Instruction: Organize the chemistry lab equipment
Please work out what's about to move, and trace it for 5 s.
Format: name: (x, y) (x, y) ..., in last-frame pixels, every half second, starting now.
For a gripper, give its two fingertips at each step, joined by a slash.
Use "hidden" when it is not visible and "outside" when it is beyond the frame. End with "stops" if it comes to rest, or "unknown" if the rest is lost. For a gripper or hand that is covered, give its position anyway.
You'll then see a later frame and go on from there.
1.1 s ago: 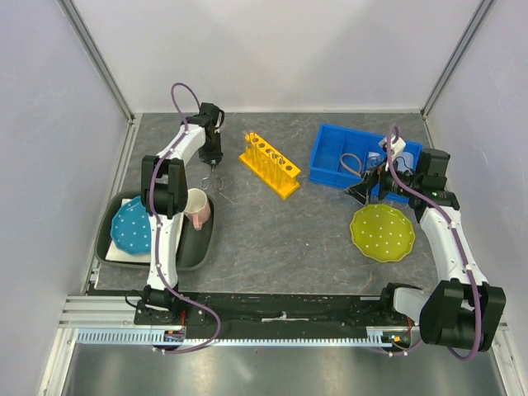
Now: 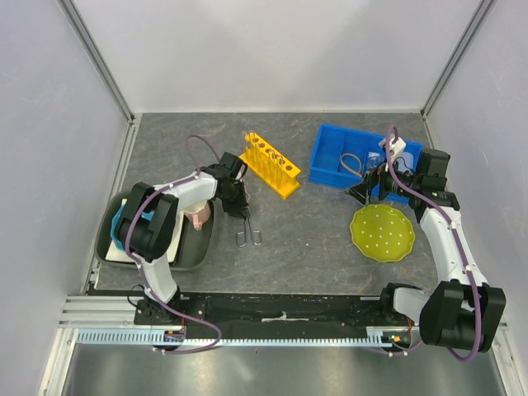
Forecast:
metal crucible tongs: (247, 217) (252, 228) (252, 229) (252, 229) (252, 229) (251, 230) (254, 233) (260, 234) (267, 232) (274, 230) (280, 228)
robot's left gripper: (245, 217)/(248, 216) (245, 227)/(255, 224) (240, 193)/(252, 193) (241, 194)/(250, 194) (244, 192)/(251, 192) (250, 191)/(251, 191) (245, 194)/(246, 194) (242, 191)/(242, 191) (243, 196)/(243, 196) (245, 195)/(245, 195) (230, 185)/(245, 182)
robot's right gripper: (346, 189)/(362, 175) (346, 190)/(362, 176) (346, 190)/(362, 176) (346, 191)/(362, 177) (346, 191)/(362, 178) (346, 191)/(362, 178) (346, 192)/(362, 178) (324, 206)/(333, 187) (277, 240)/(285, 220) (275, 244)/(278, 238) (280, 242)/(280, 242)

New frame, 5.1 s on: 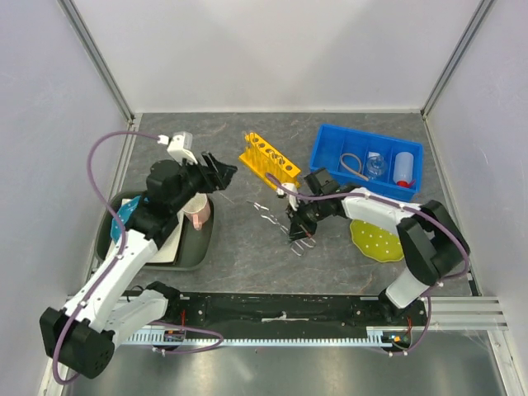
metal crucible tongs: (281, 228) (329, 176) (337, 155) (337, 153) (336, 158) stops
robot's left gripper: (217, 168)/(235, 167) (198, 184)/(219, 188) (186, 182)/(209, 186) (185, 184)/(208, 187) (184, 184)/(207, 187) (184, 183)/(207, 187) (183, 184)/(206, 187) (185, 184)/(212, 190) (191, 160)/(216, 169) (181, 166)/(206, 179) (177, 176)/(201, 190)
robot's right gripper: (288, 240)/(288, 240) (329, 191)/(329, 191) (335, 171)/(335, 171) (333, 168)/(333, 168) (333, 169)/(334, 169) (331, 167)/(335, 169) (332, 159)/(341, 162) (352, 147)/(369, 140) (406, 138)/(444, 131) (431, 124)/(473, 129) (434, 125)/(475, 131)

